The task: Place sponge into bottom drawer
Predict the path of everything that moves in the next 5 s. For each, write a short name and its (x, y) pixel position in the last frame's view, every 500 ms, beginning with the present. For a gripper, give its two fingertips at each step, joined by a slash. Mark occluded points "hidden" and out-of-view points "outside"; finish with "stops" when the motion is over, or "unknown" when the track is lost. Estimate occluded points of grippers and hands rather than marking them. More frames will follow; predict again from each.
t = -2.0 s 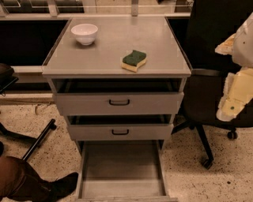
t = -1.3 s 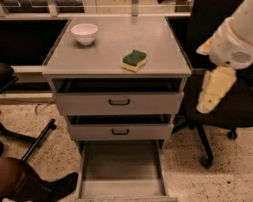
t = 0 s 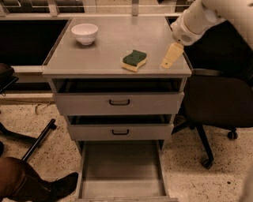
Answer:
robot gripper: (163, 68)/(172, 27) (155, 64)/(164, 24) (155, 60)/(165, 21) (151, 64)/(158, 25) (143, 69)/(145, 33) (141, 67)/(140, 31) (140, 67)/(137, 31) (140, 69)/(137, 34) (138, 70)/(136, 39) (137, 66)/(135, 46) (137, 63)/(134, 49)

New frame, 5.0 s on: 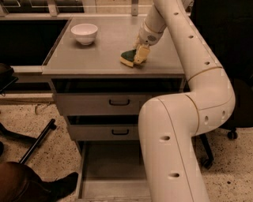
green and yellow sponge: (133, 58) (134, 50) (136, 39) (138, 32) (137, 36) (134, 52) (130, 71) (130, 91) (130, 100) (128, 121) (127, 131)
robot gripper: (137, 63)/(134, 49) (135, 53)/(133, 44) (136, 41)/(135, 34) (138, 34)/(136, 27) (136, 38)/(135, 31) (134, 53)/(132, 45) (130, 72)/(128, 64) (129, 90)/(129, 82) (130, 100)/(129, 92) (129, 122)/(128, 115) (127, 133)/(126, 126)

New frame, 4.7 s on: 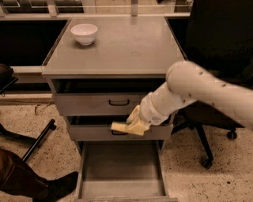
green and yellow sponge: (128, 128) (126, 133) (125, 137) (123, 142) (122, 147) (120, 153) (120, 159) (120, 164) (120, 168) (119, 172) (119, 173)
robot gripper: (128, 129)/(127, 122) (127, 134)/(126, 127) (126, 139)/(125, 132) (124, 145)/(124, 137) (123, 150)/(122, 143) (121, 156)/(121, 148) (120, 162)/(121, 155) (120, 168)/(121, 161) (119, 172)/(120, 166) (119, 176)/(119, 170) (119, 182)/(121, 168)

